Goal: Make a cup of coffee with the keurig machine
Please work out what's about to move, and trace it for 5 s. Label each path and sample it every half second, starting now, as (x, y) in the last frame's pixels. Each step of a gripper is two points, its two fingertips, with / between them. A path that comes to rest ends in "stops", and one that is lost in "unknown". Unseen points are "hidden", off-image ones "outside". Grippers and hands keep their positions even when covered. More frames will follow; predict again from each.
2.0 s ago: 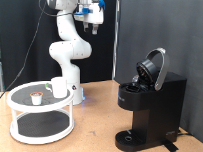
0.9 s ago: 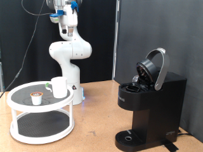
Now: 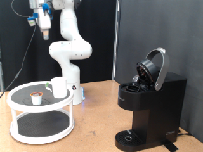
gripper: (43, 37)/(45, 39) (35, 37)/(37, 40) (30, 42)/(37, 44) (27, 51)/(36, 53) (26, 59)/(37, 60) (26, 72)/(38, 74) (29, 75)/(40, 78) (29, 81)/(40, 84) (31, 87)/(41, 91) (31, 90)/(41, 94) (30, 93)/(40, 97)

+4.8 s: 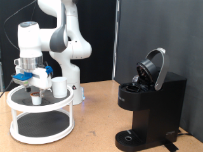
white coffee pod with orange-rimmed top: (36, 98) (36, 98) (36, 98) (34, 96) (32, 90) (39, 81) (52, 71) (68, 64) (85, 58) (97, 55) (110, 53)
gripper: (30, 92)/(40, 96) (30, 94)/(40, 98) (32, 95)/(37, 97) (31, 93)/(37, 95) (27, 85)/(33, 87) (31, 82)/(36, 83) (47, 69)/(52, 69) (57, 66)/(61, 65) (80, 58)/(84, 57) (91, 55)/(95, 54) (105, 53)/(109, 53)

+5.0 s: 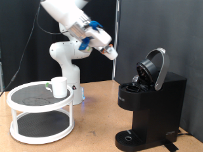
white coffee pod with orange-rimmed top: (110, 53) (118, 54) (126, 55) (127, 68) (129, 74) (131, 80) (131, 83) (131, 84) (132, 87) (133, 89) (133, 90)
gripper: (105, 53)/(109, 53) (121, 52)/(125, 53) (121, 55)/(126, 55) (122, 67)/(127, 68) (124, 74)/(129, 76) (127, 78)/(132, 80) (125, 81)/(131, 83) (125, 83)/(130, 85) (123, 83)/(132, 86) (119, 76)/(129, 79) (121, 69)/(130, 71)

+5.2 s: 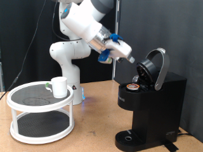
gripper: (123, 62)/(131, 62) (124, 44)/(133, 42) (124, 39)/(132, 37) (137, 34)/(146, 32) (154, 32)/(165, 29) (157, 34)/(169, 32) (161, 33)/(173, 33) (167, 32)/(180, 31) (168, 36)/(179, 36) (170, 39)/(173, 39) (167, 46)/(167, 46)

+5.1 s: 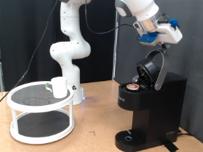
black Keurig lid with silver handle: (153, 69) (152, 69) (149, 70) (145, 71) (143, 74) (140, 78) (139, 81) (139, 82) stops
gripper: (166, 48)/(166, 48) (165, 50)/(165, 50) (160, 49)/(160, 49) (149, 50)/(149, 50) (138, 56)/(138, 56) (130, 62)/(130, 62) (122, 75)/(122, 75) (121, 82)/(121, 82) (131, 77)/(131, 77) (137, 61)/(137, 61) (126, 61)/(126, 61)

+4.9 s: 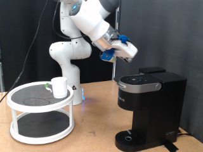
gripper: (129, 61)/(129, 61) (118, 61)/(118, 61) (109, 63)/(109, 63) (94, 58)/(94, 58) (86, 58)/(86, 58) (69, 56)/(69, 56) (63, 55)/(63, 55) (52, 55)/(52, 55) (42, 51)/(42, 51) (42, 59)/(42, 59) (45, 69)/(45, 71)

